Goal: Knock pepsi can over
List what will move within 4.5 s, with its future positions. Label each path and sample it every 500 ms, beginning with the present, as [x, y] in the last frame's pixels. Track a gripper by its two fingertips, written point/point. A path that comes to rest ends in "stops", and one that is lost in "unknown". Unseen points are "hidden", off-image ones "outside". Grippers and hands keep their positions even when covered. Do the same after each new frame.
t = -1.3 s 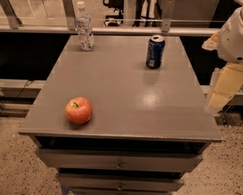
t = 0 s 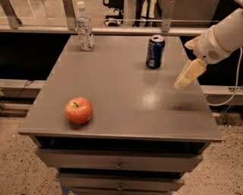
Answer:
blue pepsi can: [155, 52] [155, 52] [155, 52] [155, 52] [153, 53] [146, 57] [140, 62] [126, 71] [115, 79] [114, 81]
robot gripper: [177, 87]/[185, 45] [163, 77]/[175, 45] [154, 70]/[165, 44] [149, 64]/[159, 42] [146, 65]/[153, 43] [143, 70]/[147, 46] [141, 77]/[141, 50] [143, 77]/[140, 48] [144, 76]/[139, 45] [152, 76]/[148, 44]

